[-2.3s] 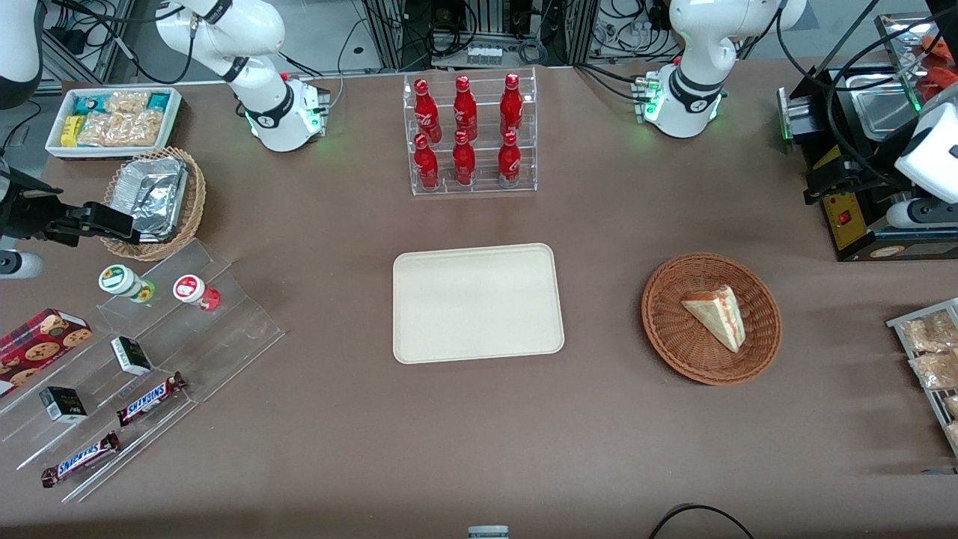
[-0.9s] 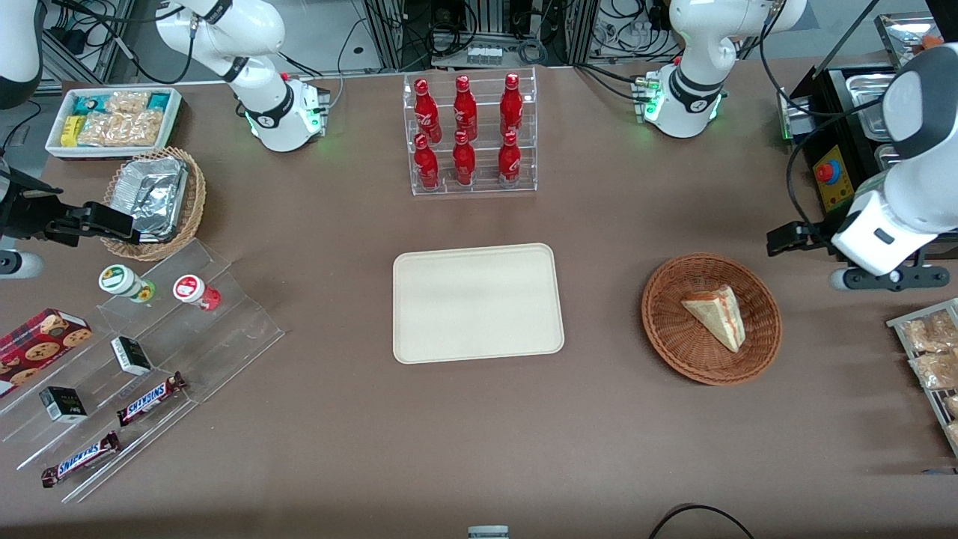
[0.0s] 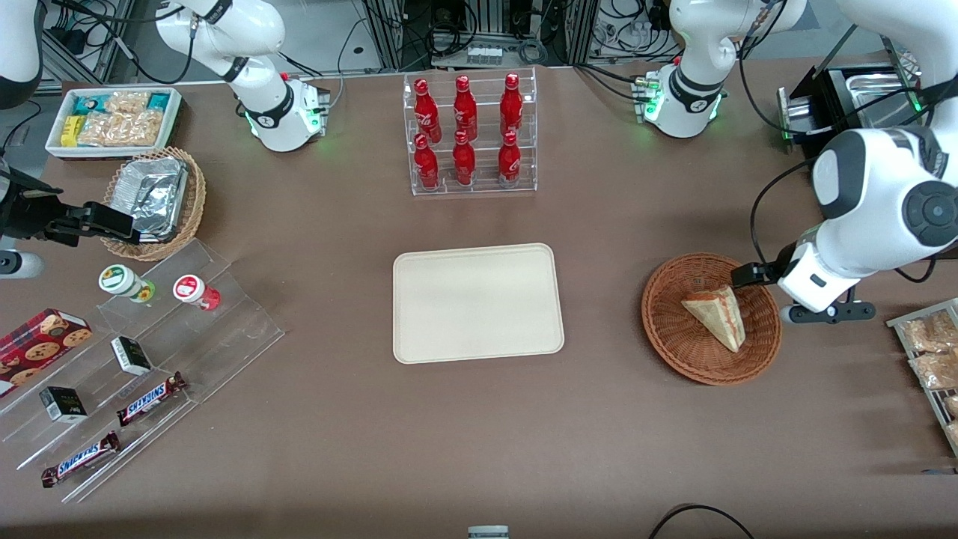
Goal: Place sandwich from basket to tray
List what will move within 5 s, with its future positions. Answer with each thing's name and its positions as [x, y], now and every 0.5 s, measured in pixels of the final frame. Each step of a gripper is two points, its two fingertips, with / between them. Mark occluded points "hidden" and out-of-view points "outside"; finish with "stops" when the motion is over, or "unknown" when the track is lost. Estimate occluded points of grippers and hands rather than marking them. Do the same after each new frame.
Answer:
triangular wrapped sandwich: [718, 316] [718, 316] [718, 316] [718, 316] [718, 316] [718, 316] [720, 316] [718, 314] [689, 313] [624, 307] [557, 305]
gripper: [736, 284]/[783, 281] [728, 301]/[769, 288] [718, 313]/[751, 290] [716, 312]/[746, 287] [711, 313]/[741, 288] [707, 315]/[731, 294] [712, 310]/[721, 301] [718, 303]/[723, 298] [688, 301]/[694, 297] [619, 291]/[626, 289] [553, 286]/[559, 285]

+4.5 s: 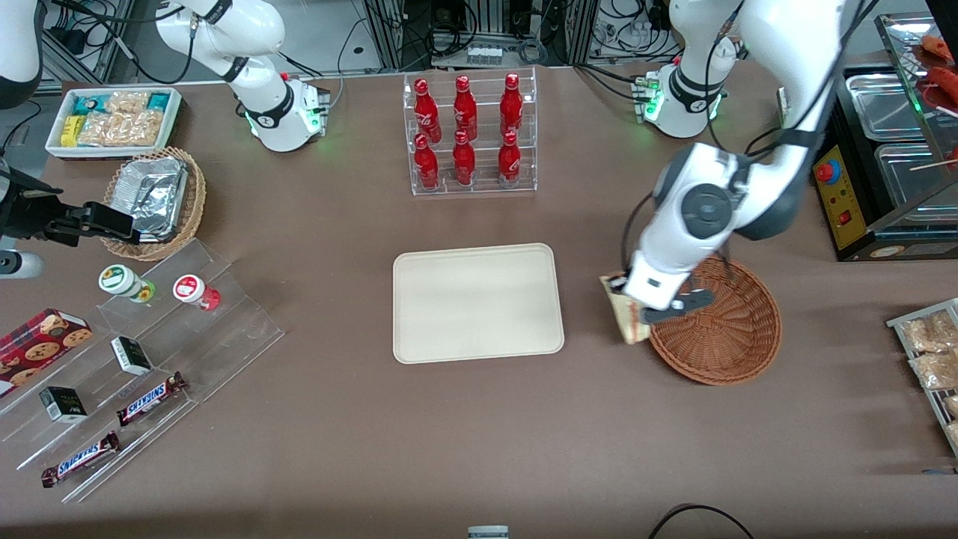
triangular wrapped sandwich: [629, 307] [562, 306] [521, 303] [499, 306] [487, 306] stops
gripper: [625, 291]/[632, 289] [557, 286]/[564, 285] [516, 283]/[522, 282] [494, 287]/[500, 286] [481, 290]/[488, 289] [483, 291]/[489, 290] [478, 293]/[496, 290] [462, 298]/[502, 290] [463, 294]/[508, 284] [517, 299]/[568, 294] [608, 307]/[662, 304]

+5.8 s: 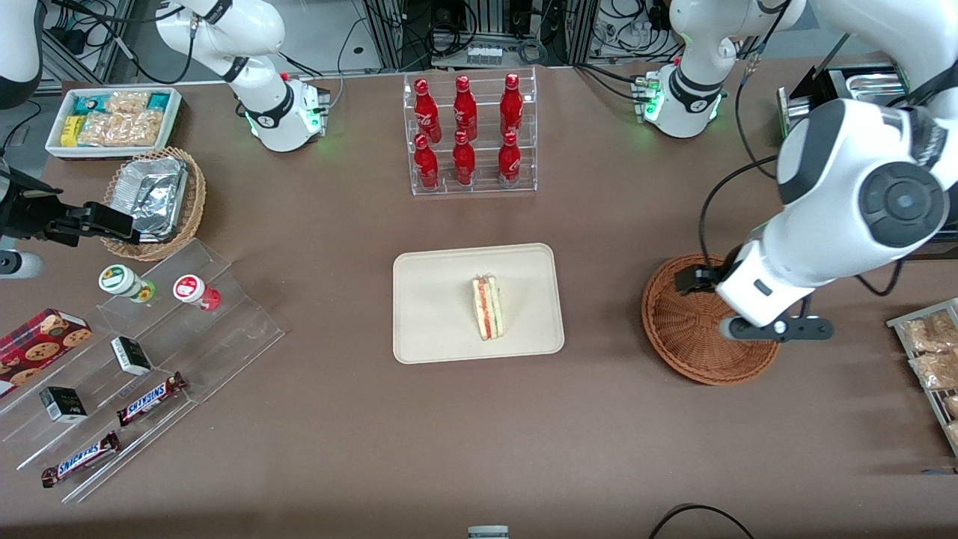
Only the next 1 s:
gripper: [685, 290]/[741, 290] [714, 255]/[769, 256] [753, 214]/[810, 215]

